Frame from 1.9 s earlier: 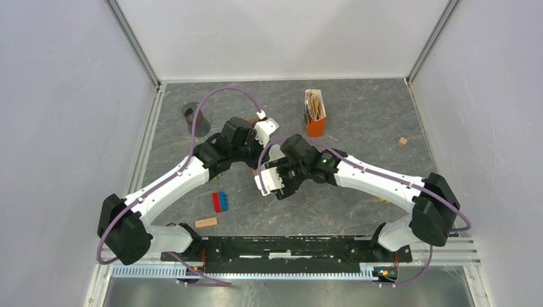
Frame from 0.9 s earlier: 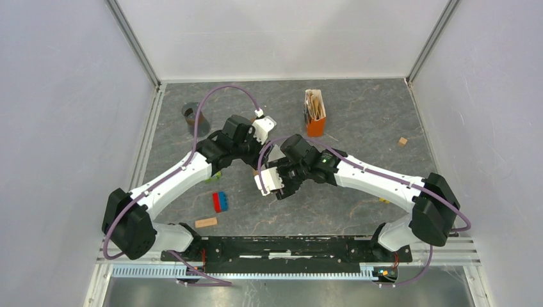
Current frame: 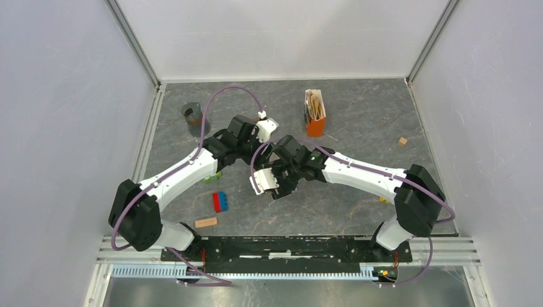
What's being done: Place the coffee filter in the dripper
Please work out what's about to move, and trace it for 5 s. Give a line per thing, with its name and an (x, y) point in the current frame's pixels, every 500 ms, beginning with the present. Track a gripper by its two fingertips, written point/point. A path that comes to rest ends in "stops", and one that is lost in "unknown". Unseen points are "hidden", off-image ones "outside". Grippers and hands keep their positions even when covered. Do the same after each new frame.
robot's left gripper: (256, 151)/(268, 162) (256, 154)/(267, 165) (256, 154)/(268, 166) (256, 152)/(269, 164) (256, 147)/(270, 162) (250, 136)/(267, 151) (231, 132)/(248, 147) (230, 129)/(248, 144) (230, 121)/(248, 136) (224, 117)/(244, 130) (207, 112)/(230, 121)
robot's right gripper: (279, 190)/(273, 174) (279, 190)/(272, 174) (279, 189)/(272, 171) (280, 187)/(272, 167) (281, 184)/(274, 163) (293, 172)/(289, 149) (300, 188)/(304, 166) (290, 193)/(296, 174) (277, 188)/(284, 171) (271, 185)/(278, 172) (265, 186)/(271, 173)

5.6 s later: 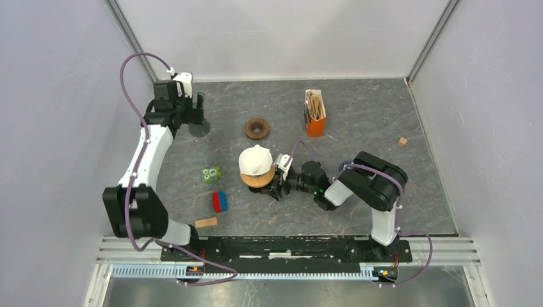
smoky glass carafe: (196, 119) (196, 119) (210, 111) (223, 104) (248, 116) (280, 144) (308, 167) stops
robot's left gripper: (176, 112)/(199, 114) (173, 106)/(191, 107) (184, 109)/(191, 109) (200, 107)/(200, 107) (261, 79)/(261, 79) (314, 144)/(314, 144) (306, 155)/(306, 155) (299, 144)/(313, 157) (242, 91)/(260, 97) (238, 115)/(254, 119) (242, 118)/(258, 123)
robot's right gripper: (262, 190)/(269, 172) (275, 193)/(280, 173) (289, 191)/(293, 170) (306, 170)/(315, 150) (333, 153)/(349, 135) (369, 140)/(390, 131) (363, 144)/(383, 134) (361, 146)/(380, 135) (359, 146)/(377, 136) (354, 148)/(371, 137) (352, 150)/(367, 140)

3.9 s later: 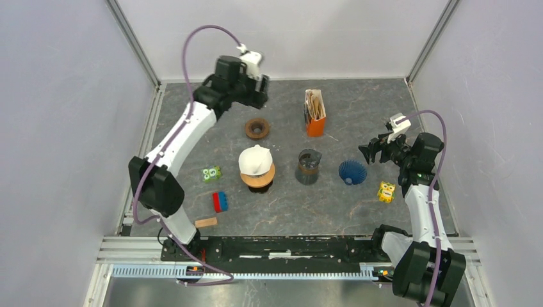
brown wooden ring: (257, 129) (257, 129) (257, 129) (257, 129) (258, 127) (261, 113) (295, 125) (307, 144) (308, 152) stops
robot's left gripper: (251, 93)/(268, 100) (237, 115)/(254, 120) (241, 116)/(257, 120) (245, 123)/(257, 128) (248, 126)/(253, 128) (251, 109)/(257, 111) (286, 100)/(292, 104) (299, 137)/(304, 141) (300, 145)/(305, 150) stops
robot's right gripper: (360, 146)/(378, 136) (355, 148)/(371, 137) (352, 150)/(367, 140) (352, 151)/(367, 141) (351, 152)/(366, 143) (353, 152)/(368, 143) (353, 154)/(367, 138) (352, 167)/(362, 147) (351, 171)/(360, 152) (353, 172)/(363, 153) (360, 169)/(372, 154)

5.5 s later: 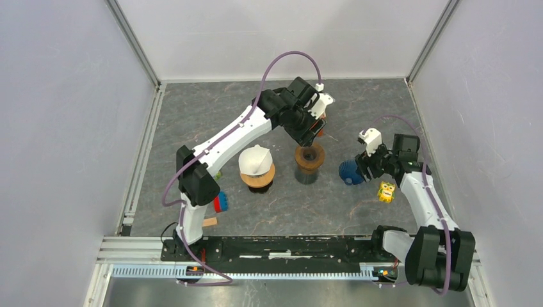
blue ribbed cone dripper: (352, 172) (354, 167) (347, 140) (329, 144) (315, 149) stops
robot's left gripper: (300, 134)/(311, 145) (296, 129)/(307, 141) (293, 124)/(303, 137) (285, 121)/(296, 135) (291, 126)/(301, 139) (295, 135)/(304, 145) (301, 139)/(306, 144) (305, 141)/(305, 141) stops
robot's right gripper: (356, 171)/(368, 160) (358, 165)/(359, 165) (343, 117)/(343, 117) (318, 133)/(318, 133) (317, 138)/(317, 138) (315, 142)/(315, 142) (316, 143)/(316, 143) (315, 144)/(317, 142) (318, 145)/(324, 137) (319, 143)/(321, 141) (317, 141)/(318, 140)

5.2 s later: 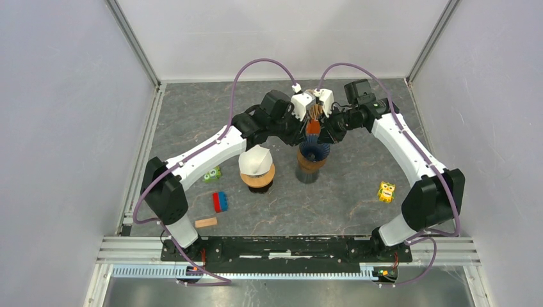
robot's right gripper: (317, 141)/(318, 140) (318, 141)/(319, 139) (318, 139)/(323, 132) (322, 142)/(328, 134) (322, 145)/(324, 142) (321, 142)/(322, 141) (321, 142)/(322, 141) (320, 142)/(321, 140) (318, 144)/(321, 139) (329, 129)/(335, 122) (327, 112)/(335, 106)

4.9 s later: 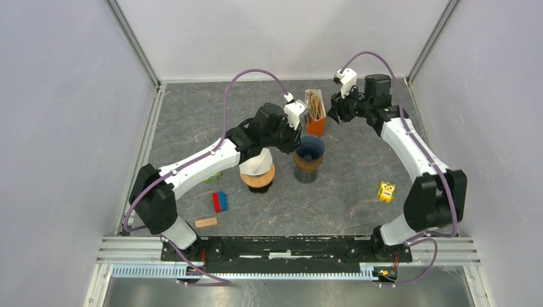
orange box of paper filters: (315, 113) (315, 113) (316, 113) (339, 119) (356, 128) stops
robot's left gripper: (298, 141)/(302, 145) (294, 139)/(306, 149) (290, 134)/(307, 147) (285, 126)/(303, 141) stops
robot's right gripper: (328, 113)/(335, 107) (321, 110)/(329, 105) (321, 107)/(324, 106) (345, 110)/(345, 110) (362, 124)/(366, 123) (365, 107)/(370, 104) (354, 115)/(358, 112) (355, 114)/(360, 111) (356, 112)/(361, 109) (356, 115)/(360, 112) (358, 114)/(358, 114)

